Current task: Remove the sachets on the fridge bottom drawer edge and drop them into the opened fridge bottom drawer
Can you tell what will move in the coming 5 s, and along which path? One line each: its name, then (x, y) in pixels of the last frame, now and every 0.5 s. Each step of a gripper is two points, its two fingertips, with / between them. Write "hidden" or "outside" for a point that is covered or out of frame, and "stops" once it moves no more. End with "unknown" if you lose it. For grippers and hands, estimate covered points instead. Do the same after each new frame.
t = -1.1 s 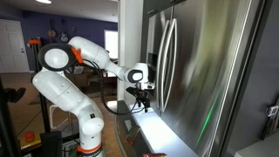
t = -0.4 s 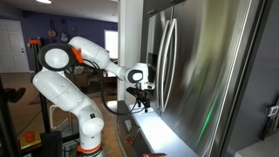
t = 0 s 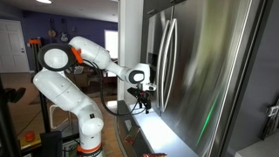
red and yellow sachet: (155, 155) (155, 155) (155, 155) (155, 155) (155, 155) (155, 155) (155, 154) (157, 150) (161, 149) (170, 152) (170, 152)
gripper: (147, 114)/(141, 109) (154, 122)/(148, 116) (154, 122)/(148, 116) (152, 141)/(146, 133) outside/(146, 148) outside/(148, 155) outside/(151, 155) (159, 148)/(157, 146) (163, 141)/(162, 138) (160, 137)/(155, 130) (145, 128)/(139, 122)

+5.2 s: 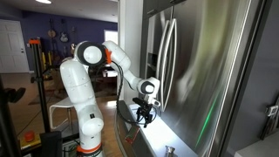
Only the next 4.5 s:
red and green sachet: (133, 134) (133, 134) (133, 134) (132, 134) (135, 131) (144, 128) (154, 129) (158, 146) stops
gripper: (145, 128)/(138, 122) (142, 130)/(134, 123) (136, 134)/(128, 127) (134, 135)/(128, 131) (136, 133)/(133, 131) (146, 128)/(144, 127) (155, 125)/(153, 123) (157, 124)/(153, 117) (158, 120)/(153, 113) (159, 118)/(154, 110)

